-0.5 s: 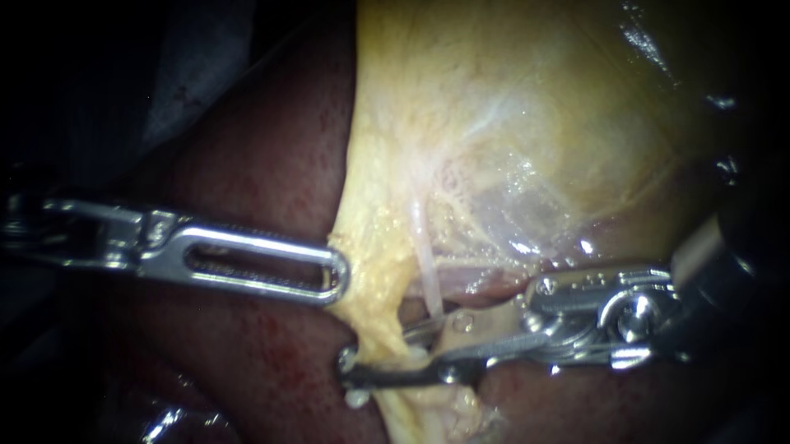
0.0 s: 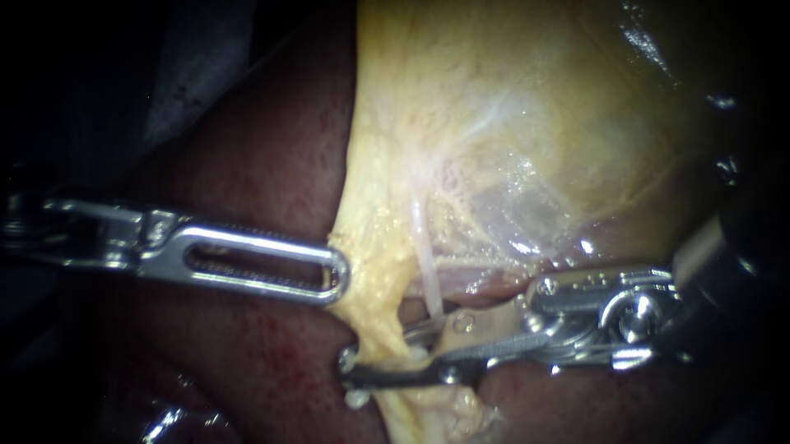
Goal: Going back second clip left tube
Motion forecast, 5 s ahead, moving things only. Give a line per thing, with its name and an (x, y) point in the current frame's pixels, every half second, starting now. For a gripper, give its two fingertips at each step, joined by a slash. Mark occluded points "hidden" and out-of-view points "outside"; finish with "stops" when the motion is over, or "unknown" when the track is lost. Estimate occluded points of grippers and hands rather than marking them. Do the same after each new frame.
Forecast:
white surgical clip: (384, 361) (393, 362) (403, 364) (400, 363) (394, 363) (389, 363) (388, 361) (390, 359) (393, 360) (404, 363) (420, 369)
white surgical clip: (385, 386) (398, 385) (411, 385) (408, 385) (402, 385) (395, 385) (395, 382) (397, 379) (400, 379) (410, 384) (424, 390)
yellow gallbladder duct: (381, 335) (388, 334) (394, 333) (392, 333) (389, 333) (386, 333) (385, 333) (387, 333) (389, 334) (404, 335) (427, 337)
left gripper: (348, 279)/(341, 271) (349, 278)/(342, 270) (350, 276)/(343, 269) (352, 276)/(345, 269) (354, 276)/(347, 268) (356, 275)/(349, 268) (357, 274)/(349, 268) (360, 274)/(352, 267) (365, 275)/(356, 267) (388, 279)/(379, 272) (423, 285)/(413, 278)
right gripper: (342, 356)/(342, 379) (359, 348)/(362, 383) (377, 340)/(381, 388) (371, 338)/(371, 395) (359, 338)/(353, 403) (347, 338)/(334, 410) (385, 321)/(372, 395) (467, 282)/(464, 358) (554, 236)/(560, 315) (582, 219)/(588, 300) (578, 220)/(583, 300)

